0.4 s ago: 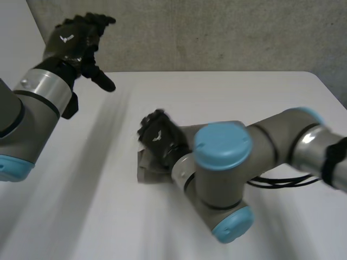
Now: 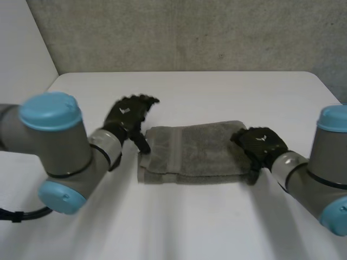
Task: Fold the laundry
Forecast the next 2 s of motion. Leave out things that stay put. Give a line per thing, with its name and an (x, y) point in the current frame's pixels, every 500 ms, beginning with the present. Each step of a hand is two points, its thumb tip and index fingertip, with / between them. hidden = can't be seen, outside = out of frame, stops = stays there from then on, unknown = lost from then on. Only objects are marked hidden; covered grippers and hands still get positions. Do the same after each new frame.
gray towel: (194, 153) (190, 152) (176, 155) stops
left robot hand: (147, 151)/(158, 101) (142, 106)/(150, 38) (121, 97)/(124, 30) (139, 131)/(147, 73) (150, 152)/(160, 100)
right robot hand: (250, 182)/(232, 139) (241, 135)/(229, 111) (149, 170)/(127, 145) (187, 156)/(169, 118) (209, 148)/(194, 101)

